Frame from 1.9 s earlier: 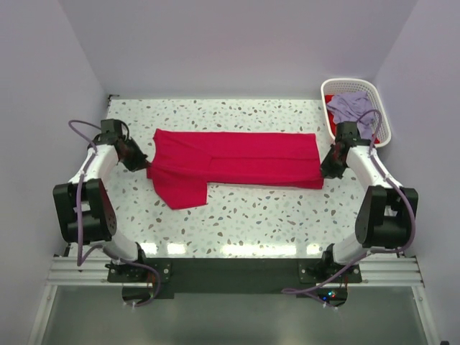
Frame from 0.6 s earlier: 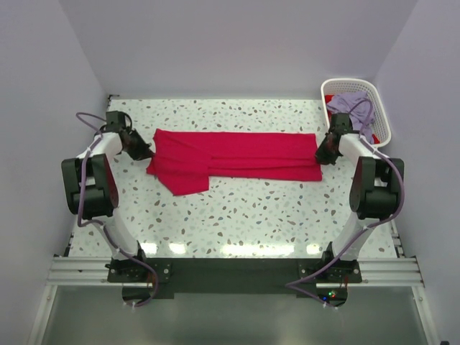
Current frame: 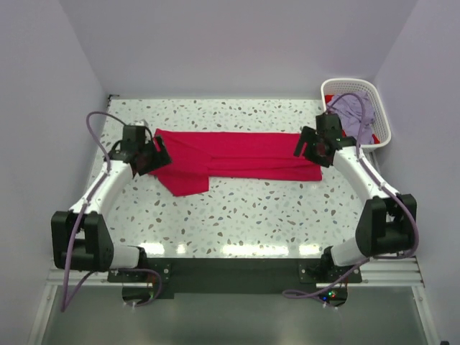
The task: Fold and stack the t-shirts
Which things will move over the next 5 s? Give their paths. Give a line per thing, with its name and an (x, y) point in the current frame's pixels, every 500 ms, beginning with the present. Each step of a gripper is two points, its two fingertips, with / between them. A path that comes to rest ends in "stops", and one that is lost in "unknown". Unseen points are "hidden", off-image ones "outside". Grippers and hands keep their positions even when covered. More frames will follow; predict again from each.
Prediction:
red t-shirt: (230, 158) (230, 158) (230, 158) (234, 155) (234, 155) (234, 155) (234, 160) (234, 174) (233, 178) stops
robot's left gripper: (154, 168)/(171, 161) (166, 195)/(174, 193) (175, 190)/(175, 190) (185, 134)/(185, 134) (182, 136)/(189, 134) (161, 136)/(175, 131) (158, 171)/(163, 168) (146, 198)/(156, 192) (163, 171)/(170, 165) (178, 161)/(183, 156) (176, 160)/(181, 155)
robot's right gripper: (296, 155)/(314, 162) (286, 179)/(305, 183) (285, 188)/(303, 191) (283, 189)/(302, 191) (281, 179)/(298, 181) (290, 167)/(304, 170) (302, 170)/(309, 175) (307, 189)/(320, 196) (249, 164)/(261, 165) (222, 160)/(233, 159) (212, 157)/(222, 157)

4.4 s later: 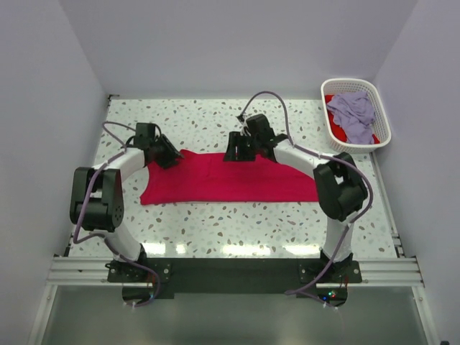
robot's left gripper: (178, 162)/(183, 157) (176, 160)/(181, 154) (176, 166)/(181, 160) (177, 165)/(180, 161) (178, 161)/(178, 161) (171, 162)/(171, 162) (164, 167)/(164, 167) (162, 170)/(162, 170) (156, 177)/(160, 175) (153, 191)/(160, 187) (158, 180)/(164, 177)
robot's right gripper: (224, 160)/(235, 160) (213, 157)/(223, 157) (209, 157)/(219, 157) (206, 157)/(212, 157) (207, 158)/(207, 158) (207, 157)/(207, 157) (201, 169)/(201, 169) (203, 173)/(204, 172) (204, 186)/(209, 182) (245, 193)/(255, 188) (257, 201)/(270, 198)

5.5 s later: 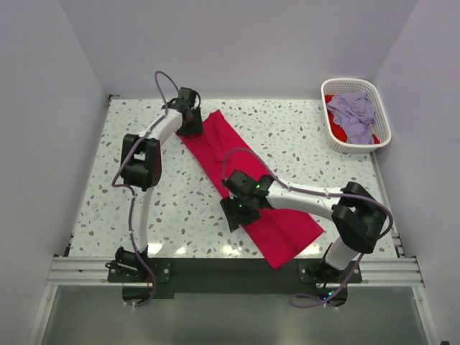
red t-shirt: (252, 189) (250, 189) (250, 187) (256, 179) (264, 175) (264, 175) (260, 174) (249, 178) stops
robot's left gripper: (188, 134)/(199, 133) (139, 105)/(165, 97) (143, 169)/(168, 164) (156, 181)/(180, 177) (188, 200)/(210, 199) (206, 214)/(226, 214) (202, 209)/(222, 208) (188, 211)/(209, 210) (203, 228)/(219, 228) (211, 238)/(223, 239) (214, 241)/(224, 242)
robot's right gripper: (231, 230)/(244, 224) (211, 165)/(216, 163) (207, 155)/(212, 154) (224, 127)/(233, 130) (238, 118)/(253, 121) (264, 195)/(274, 194) (246, 231)/(251, 230) (221, 234)/(232, 230) (268, 234)/(283, 233) (276, 246)/(287, 246) (280, 247)/(282, 247)

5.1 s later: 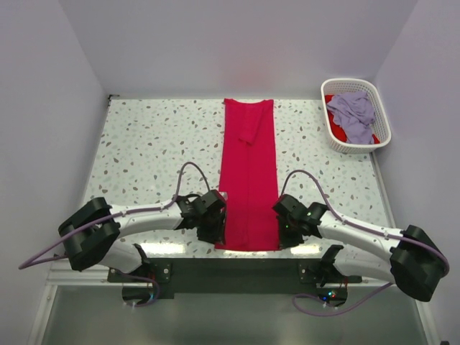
red t-shirt: (248, 178) (248, 179) (248, 179) (247, 165) (246, 153) (246, 151) (246, 151) (246, 151) (246, 152) (241, 166) (240, 169)
robot's left gripper: (216, 242)/(225, 243) (218, 244)/(222, 244) (217, 250)/(217, 250) (220, 197)/(220, 197) (221, 156)/(221, 156) (221, 151)/(221, 151) (208, 150)/(219, 149) (226, 178)/(228, 178) (226, 185)/(228, 185) (220, 205)/(223, 206) (215, 200)/(221, 199)
robot's right gripper: (280, 248)/(280, 248) (279, 248)/(279, 248) (281, 253)/(281, 253) (276, 206)/(276, 206) (277, 167)/(277, 167) (276, 161)/(276, 161) (268, 153)/(276, 154) (249, 166)/(250, 165) (247, 162)/(248, 162) (248, 136)/(252, 136) (252, 182)/(258, 183)

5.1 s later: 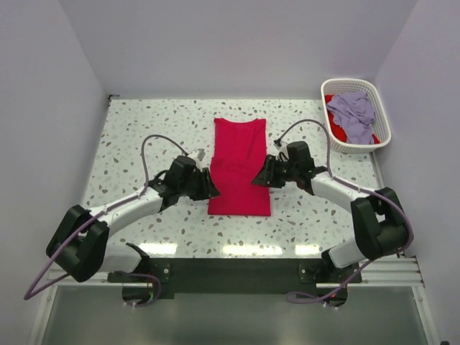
red t-shirt: (240, 169) (240, 169) (240, 169) (240, 170) (240, 170) (240, 170) (240, 170) (240, 170) (240, 170) (240, 170) (239, 183)
robot's left gripper: (214, 194)/(219, 194) (218, 165)/(220, 165) (210, 169)/(214, 168) (217, 212)/(220, 211) (205, 214)/(211, 213) (198, 208)/(209, 207) (201, 210)/(212, 210) (202, 212)/(213, 213) (208, 212)/(216, 213) (212, 213)/(218, 214) (215, 235)/(215, 235)
robot's right gripper: (252, 182)/(258, 183) (253, 161)/(257, 164) (258, 163)/(262, 166) (255, 205)/(259, 208) (265, 200)/(271, 203) (268, 213)/(279, 213) (265, 217)/(275, 217) (268, 217)/(271, 217) (269, 218)/(269, 218) (269, 218)/(269, 218) (269, 233)/(269, 233)

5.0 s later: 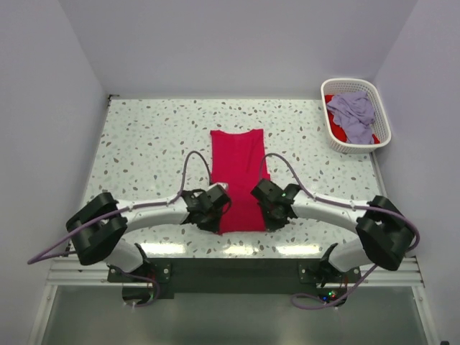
red t-shirt: (239, 183) (235, 188) (231, 194) (229, 189) (228, 182) (229, 184) (224, 234) (226, 235) (227, 237) (227, 233) (227, 227)
robot's left gripper: (216, 231)/(217, 231) (213, 258)/(214, 258) (207, 204)/(207, 204) (198, 184)/(198, 184) (201, 168)/(201, 168) (207, 165)/(207, 165) (202, 221)/(202, 221) (203, 210)/(203, 210) (212, 203)/(212, 203) (200, 194)/(215, 196) (218, 206)/(219, 206)
robot's right gripper: (269, 230)/(269, 230) (273, 244)/(273, 244) (260, 193)/(261, 193) (251, 166)/(251, 166) (247, 154)/(247, 154) (252, 166)/(252, 166) (254, 228)/(254, 228) (257, 231)/(257, 231) (268, 234)/(268, 234) (261, 222)/(273, 220) (252, 228)/(260, 228)

